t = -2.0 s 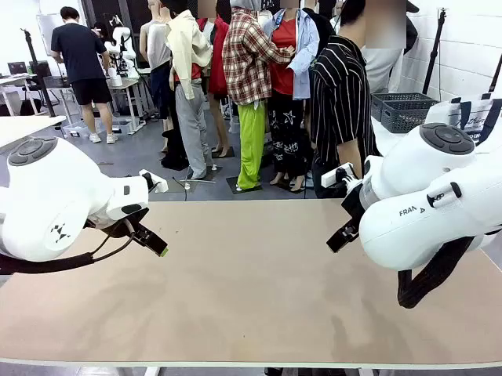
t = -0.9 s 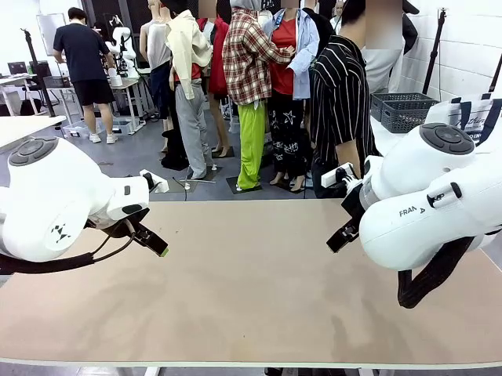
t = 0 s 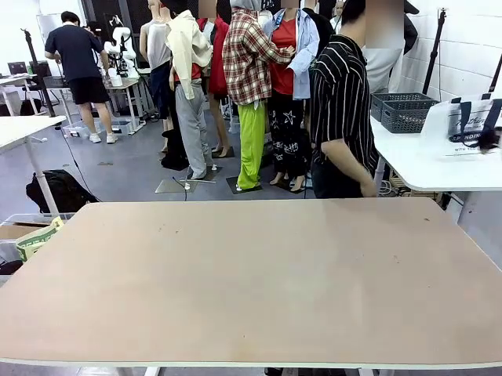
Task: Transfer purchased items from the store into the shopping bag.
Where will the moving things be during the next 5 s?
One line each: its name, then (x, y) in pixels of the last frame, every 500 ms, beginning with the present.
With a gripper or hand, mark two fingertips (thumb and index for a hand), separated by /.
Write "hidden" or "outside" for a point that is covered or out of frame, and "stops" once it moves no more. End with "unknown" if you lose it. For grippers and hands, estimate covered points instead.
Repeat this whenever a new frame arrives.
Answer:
white shopping bag with navy handles: (468, 128) (468, 128) (468, 128) (458, 118) (395, 100) (336, 105) (266, 115) (238, 121) (242, 153) (240, 235) (241, 235)
hand on the left: (376, 196)/(372, 204) (438, 108)/(439, 114) (488, 99)/(500, 91) (466, 96)/(473, 90) (376, 89)/(390, 78) (311, 89)/(319, 81) (243, 90)/(241, 86) (222, 97)/(218, 99) (224, 114)/(219, 117) (237, 161)/(232, 167) (219, 164)/(212, 172)
hand on the right: outside outside outside outside outside (344, 186)/(349, 191) (334, 193)/(340, 198) (330, 203)/(336, 209) outside outside outside
robot's right gripper: outside/(486, 152) outside outside stops

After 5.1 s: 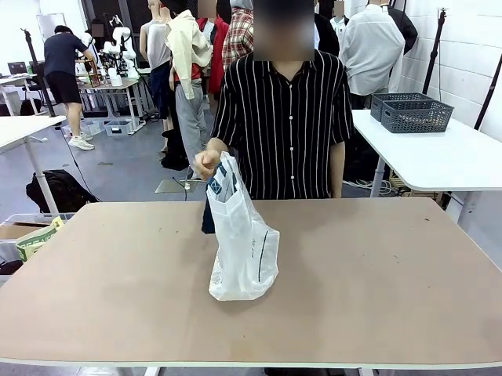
hand on the left: (216, 164)/(208, 173) outside outside outside outside outside (305, 204)/(300, 212) (366, 172)/(362, 182) (390, 134)/(390, 139) (402, 124)/(405, 128) outside
hand on the right: outside outside outside outside outside (319, 195)/(324, 201) (318, 184)/(321, 189) outside outside outside outside
robot's left gripper: outside outside outside outside outside outside outside (67, 148)/(29, 138) (87, 140)/(51, 131) (144, 133)/(113, 125) (178, 133)/(149, 127)
robot's right gripper: outside outside outside outside outside outside outside (473, 142)/(430, 143) (453, 135)/(411, 136) (381, 123)/(342, 126) (362, 121)/(323, 122)

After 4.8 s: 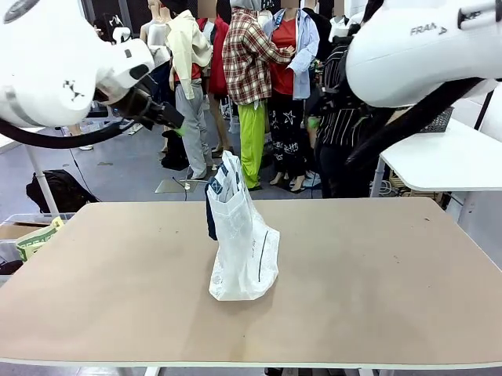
white shopping bag with navy handles: (241, 235) (241, 235) (241, 235) (241, 235) (241, 236) (240, 236) (239, 237) (234, 229) (227, 219) (223, 202) (217, 208)
dark gray plastic basket: (417, 117) (415, 119) (409, 123) (405, 122) (397, 113) (379, 118) (363, 134) (357, 148) (354, 161) (348, 168) (360, 200)
brown spiral notebook: hidden hidden hidden hidden (399, 120) (379, 127) (357, 140) (348, 153) (344, 164) (337, 173) (345, 205)
yellow pencil: hidden hidden hidden hidden hidden hidden hidden hidden (351, 177) (346, 186) (355, 220)
hand on the left: outside (420, 117)/(430, 120) (417, 125)/(420, 134) (412, 117)/(421, 124) (408, 109)/(413, 117) (376, 112)/(379, 121) (337, 122)/(337, 133) (323, 134)/(323, 146) (316, 146)/(316, 158) (308, 161)/(308, 173) (316, 175)/(312, 197)
hand on the right: outside outside outside outside outside outside (374, 112)/(384, 120) (377, 121)/(386, 132) (380, 132)/(389, 146) (368, 135)/(377, 148) (379, 163)/(397, 180)
robot's left gripper: (184, 133)/(155, 127) (199, 145)/(170, 140) (232, 159)/(205, 156) (237, 164)/(210, 162) (235, 173)/(208, 171) (233, 185)/(207, 183) (231, 191)/(209, 188) (225, 193)/(216, 191) (212, 183)/(212, 183) (185, 177)/(185, 177) (173, 187)/(172, 187)
robot's right gripper: (350, 125)/(311, 124) (338, 134)/(300, 135) (285, 153)/(247, 155) (266, 165)/(228, 165) (268, 177)/(230, 178) (271, 187)/(233, 188) (262, 196)/(236, 197) (253, 197)/(246, 197) (255, 192)/(254, 192) (275, 189)/(275, 189) (272, 194)/(272, 194)

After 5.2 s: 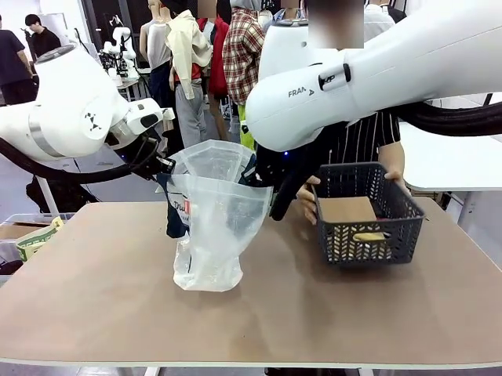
white shopping bag with navy handles: (215, 212) (216, 216) (217, 216) (217, 216) (215, 218) (212, 221) stops
dark gray plastic basket: (366, 215) (361, 233) stops
brown spiral notebook: (350, 220) (347, 237) stops
yellow pencil: (359, 236) (354, 254) (353, 257) (353, 257) (353, 257) (353, 257) (353, 254) (351, 228) (325, 172) (242, 164) hidden
hand on the left: (320, 181)/(315, 208) (315, 201)/(311, 220) (313, 204)/(309, 222) (313, 204)/(310, 222) (320, 207)/(315, 225) (329, 211)/(325, 229) (350, 231)/(351, 246) (348, 227)/(356, 234) (325, 181)/(335, 181) (240, 167)/(238, 180) outside
hand on the right: (386, 176)/(409, 197) (385, 197)/(406, 216) (386, 201)/(402, 216) stops
robot's left gripper: (171, 188)/(170, 188) (172, 194)/(171, 194) (172, 193)/(172, 193) (172, 193)/(172, 193) (173, 197)/(172, 197) stops

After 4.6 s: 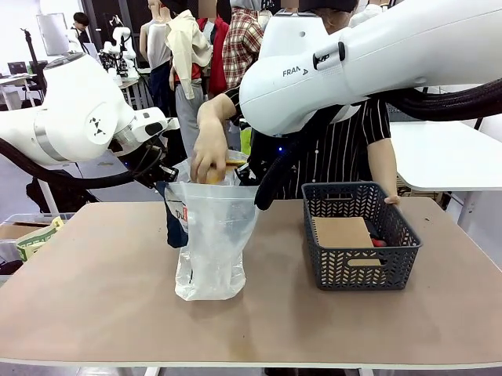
brown spiral notebook: (346, 240) (346, 240) (347, 239) (342, 212) (292, 153) (226, 126) (204, 199) (202, 213) stops
black stapler: hidden hidden hidden hidden (338, 230) (338, 230) (338, 230) (338, 230) (338, 230) (337, 225) (299, 180)
yellow utility knife: hidden hidden hidden hidden (355, 248) (355, 248) (355, 248) (355, 248) (355, 248) (352, 241) (305, 197)
hand on the left: (224, 164)/(219, 179) outside outside (335, 192)/(347, 205) (284, 124)/(292, 134) (232, 96)/(228, 102) (214, 167)/(198, 172) (272, 154)/(257, 161) (326, 197)/(333, 203) (346, 231)/(355, 236) (303, 180)/(306, 190)

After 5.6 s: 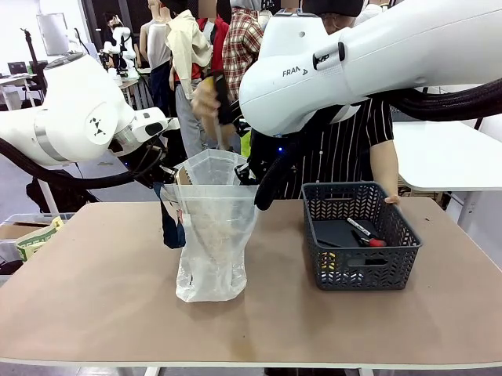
brown spiral notebook: (202, 215) (202, 216) (202, 226) (202, 226) (202, 226) (202, 226) (202, 226) (202, 226) (201, 229) stops
black stapler: (223, 99) (220, 228) (222, 233) (222, 233) (222, 233) (222, 233) (222, 233) (222, 233) (221, 238) (220, 242) (220, 242)
yellow-handled scissors: (335, 263) (335, 263) (335, 263) (341, 254) (348, 246) (349, 241) (331, 194) (258, 170) (220, 224) (223, 274) (223, 274)
black pen: (337, 247) (337, 247) (337, 247) (337, 244) (337, 241) (337, 239) (337, 235) stops
hand on the left: (217, 94)/(213, 114) (220, 183)/(195, 185) outside outside (349, 240)/(353, 250) (353, 239)/(360, 247) (337, 192)/(344, 201) (267, 162)/(254, 176) (274, 162)/(260, 176) (326, 189)/(328, 198) (339, 231)/(347, 236)

